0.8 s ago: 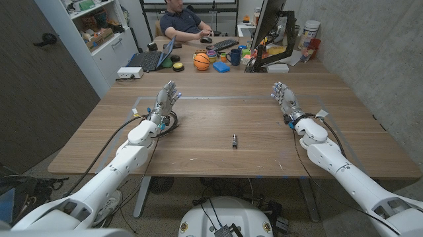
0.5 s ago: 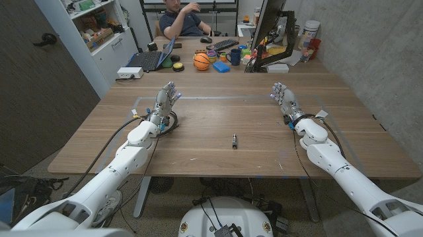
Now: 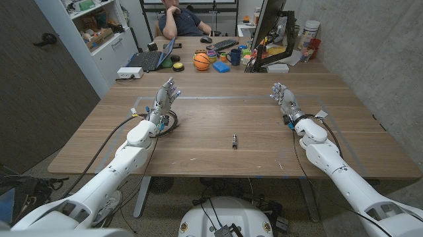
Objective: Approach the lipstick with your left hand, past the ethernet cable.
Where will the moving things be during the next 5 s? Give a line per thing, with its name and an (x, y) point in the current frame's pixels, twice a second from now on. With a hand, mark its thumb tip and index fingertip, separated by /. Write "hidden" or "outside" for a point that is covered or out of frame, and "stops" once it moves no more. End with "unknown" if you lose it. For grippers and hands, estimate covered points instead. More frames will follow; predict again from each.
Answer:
left robot hand: (180, 92)/(173, 80) (184, 84)/(178, 71) (194, 78)/(191, 64) (204, 75)/(205, 60) (218, 79)/(219, 66) (230, 85)/(232, 74) (235, 98)/(240, 85) (241, 110)/(248, 96) (243, 121)/(252, 108) (242, 132)/(253, 118) (238, 137)/(253, 124)

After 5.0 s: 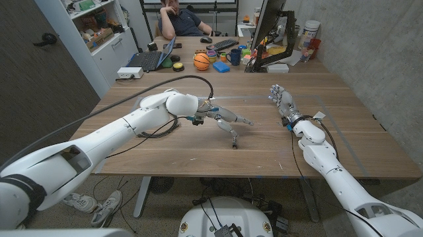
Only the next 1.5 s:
left robot hand: (238, 137)/(253, 124) (233, 144)/(250, 130) (231, 145)/(248, 132) (231, 146)/(248, 134)

